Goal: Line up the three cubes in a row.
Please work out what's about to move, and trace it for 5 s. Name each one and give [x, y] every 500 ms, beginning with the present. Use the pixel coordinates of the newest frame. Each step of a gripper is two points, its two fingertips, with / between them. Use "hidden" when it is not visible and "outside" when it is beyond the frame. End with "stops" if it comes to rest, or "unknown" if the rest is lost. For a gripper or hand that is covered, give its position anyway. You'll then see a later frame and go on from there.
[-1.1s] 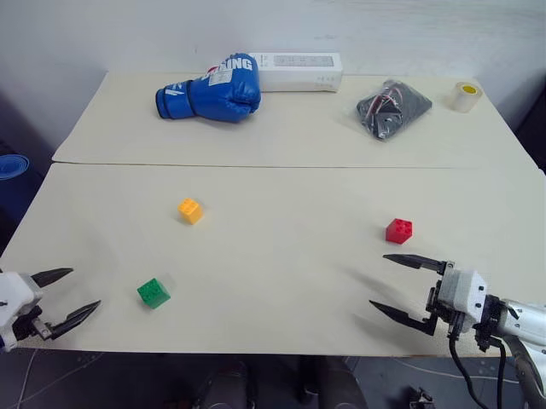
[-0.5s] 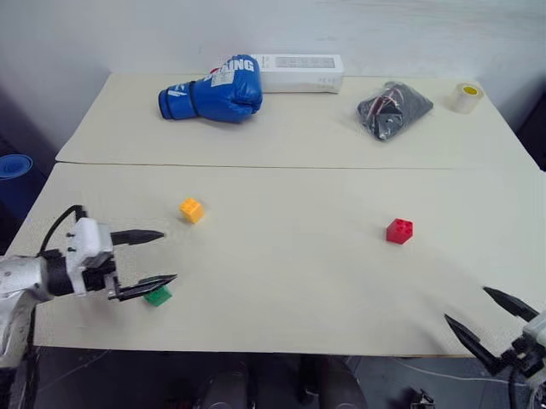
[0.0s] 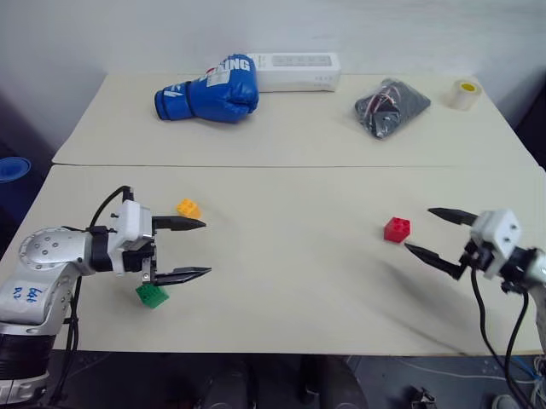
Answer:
red toy brick: [398, 231] [399, 228] [348, 244] [339, 253] stops
green toy brick: [154, 293] [154, 293] [154, 293] [154, 293] [154, 292] [159, 289] [178, 281] [258, 261] [290, 253] stops
left gripper: [206, 224]/[212, 269] [217, 228]/[221, 274] [214, 230]/[219, 275] [175, 240]/[187, 279] [68, 275]/[95, 297] [119, 275]/[139, 292] [176, 271]/[190, 286] [261, 251]/[266, 269] [261, 245]/[268, 263] [175, 250]/[195, 268] [120, 241]/[151, 258]
right gripper: [427, 210]/[404, 244] [398, 214]/[394, 232] [343, 229]/[344, 252] [337, 235]/[340, 270] [376, 238]/[373, 284] [360, 241]/[357, 292] [354, 245]/[349, 298] [386, 251]/[372, 298] [397, 248]/[376, 292] [391, 238]/[369, 280] [384, 228]/[361, 268]

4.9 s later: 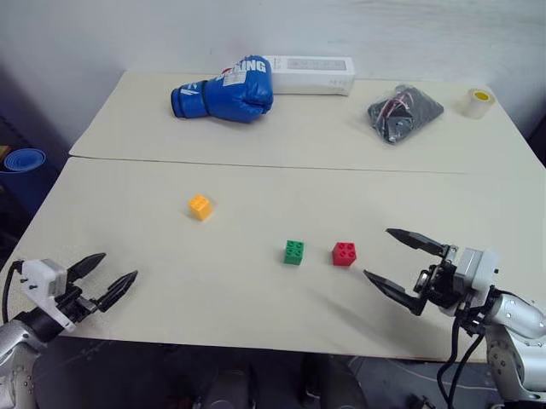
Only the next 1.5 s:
yellow toy brick: [191, 210] [191, 210] [195, 216] [229, 235]
left gripper: [106, 254]/[137, 271] [179, 191]/[206, 207] [202, 204]/[212, 215] [245, 227]/[243, 245]
right gripper: [386, 230]/[363, 270] [378, 220]/[353, 259] [381, 228]/[354, 265] [388, 222]/[362, 262]

